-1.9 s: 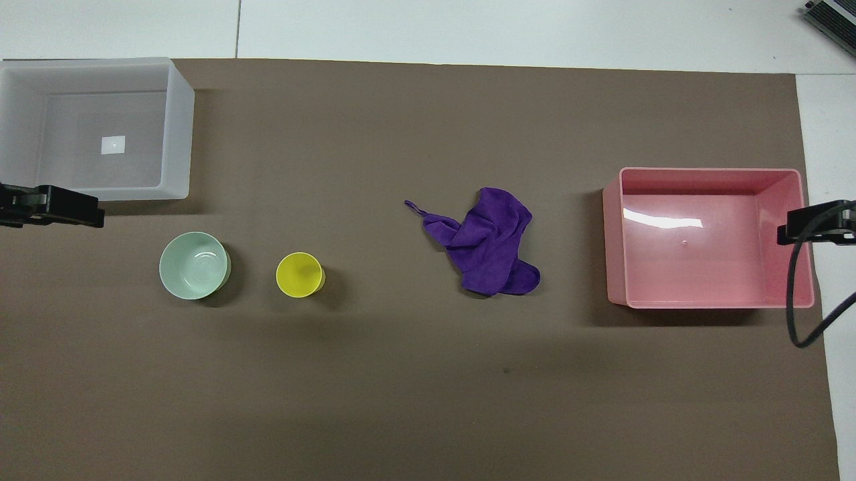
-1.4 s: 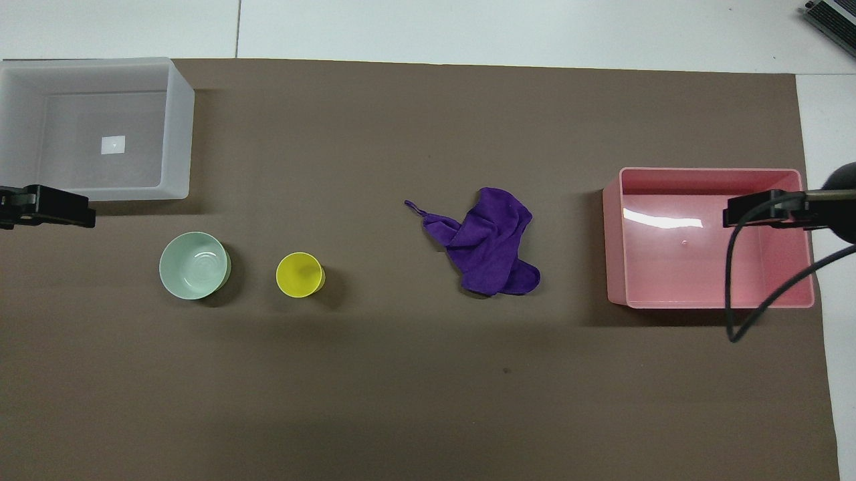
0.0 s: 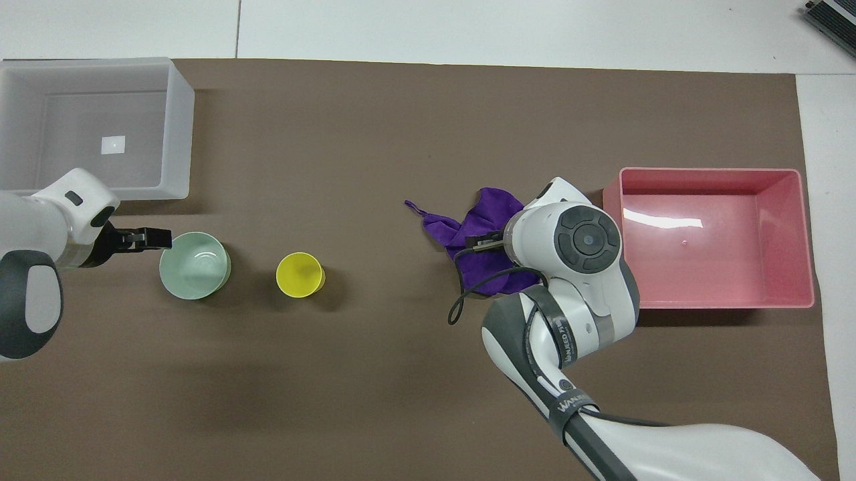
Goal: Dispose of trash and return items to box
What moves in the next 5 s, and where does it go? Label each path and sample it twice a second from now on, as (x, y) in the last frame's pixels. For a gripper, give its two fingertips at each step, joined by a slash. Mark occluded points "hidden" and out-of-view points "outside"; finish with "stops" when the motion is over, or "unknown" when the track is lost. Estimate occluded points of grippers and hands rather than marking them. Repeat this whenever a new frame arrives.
pale green bowl: (194, 265) (194, 265) (202, 265) (203, 255) (171, 219) (126, 161) (107, 124) (114, 120) (121, 123) stops
purple cloth: (487, 243) (487, 243) (487, 243) (506, 243) (565, 229) (661, 205) (722, 209) (716, 232) (696, 238) stops
robot's left gripper: (164, 240)/(110, 245) (182, 252)/(131, 256) (187, 261)/(158, 264) (179, 262)/(178, 262) (144, 224)/(142, 224) (86, 167)/(85, 168) (68, 121)/(67, 122) (78, 126)/(77, 126) (91, 129)/(88, 130) (92, 112)/(55, 119) (147, 148)/(92, 150)
robot's right gripper: (526, 234)/(480, 240) (520, 240)/(475, 246) (503, 247)/(488, 248) (507, 248)/(503, 249) (565, 225)/(561, 224) (668, 198)/(663, 197) (767, 203)/(762, 203) (720, 232)/(716, 232) (706, 237)/(696, 235) (734, 221)/(685, 217) (753, 217)/(694, 214)

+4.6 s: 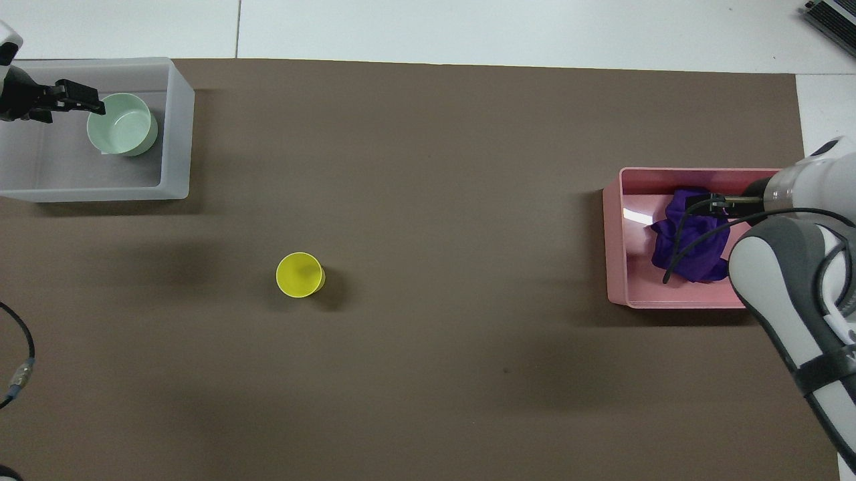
yellow cup: (300, 275) (300, 275) (300, 275) (300, 275) (297, 269) (266, 237) (165, 176) (101, 125) (101, 113) (115, 123) (113, 125)
robot's left gripper: (96, 108)/(48, 115) (166, 171)/(110, 172) (253, 229)/(200, 230) (295, 258)/(252, 258) (288, 265)/(279, 265) (255, 237)/(253, 237) (132, 172)/(130, 172) (69, 122)/(67, 122) (74, 115)/(73, 115) (90, 124)/(88, 125) (100, 115)/(66, 119)
robot's right gripper: (740, 213)/(687, 209) (771, 220)/(709, 216) (834, 226)/(762, 221) (855, 233)/(780, 229) (852, 234)/(776, 230) stops

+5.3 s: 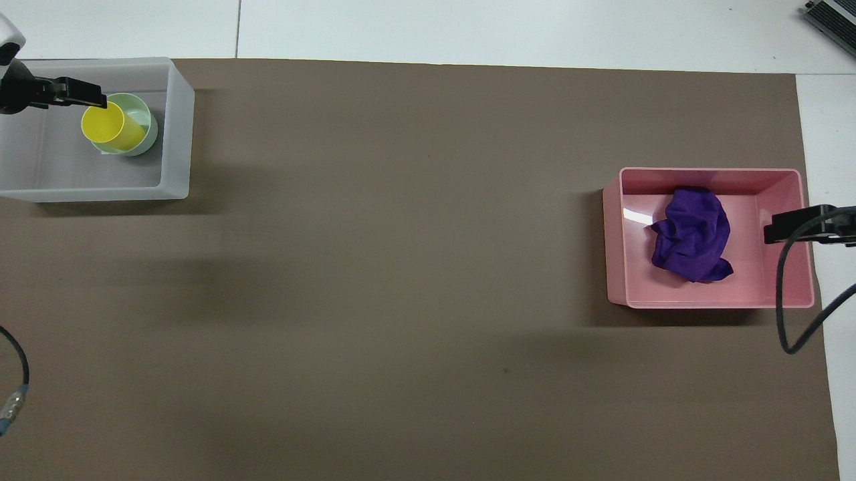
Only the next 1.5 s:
robot's left gripper: (98, 100)/(43, 101) (141, 159)/(77, 152) (138, 209)/(69, 200) (108, 206)/(35, 200)

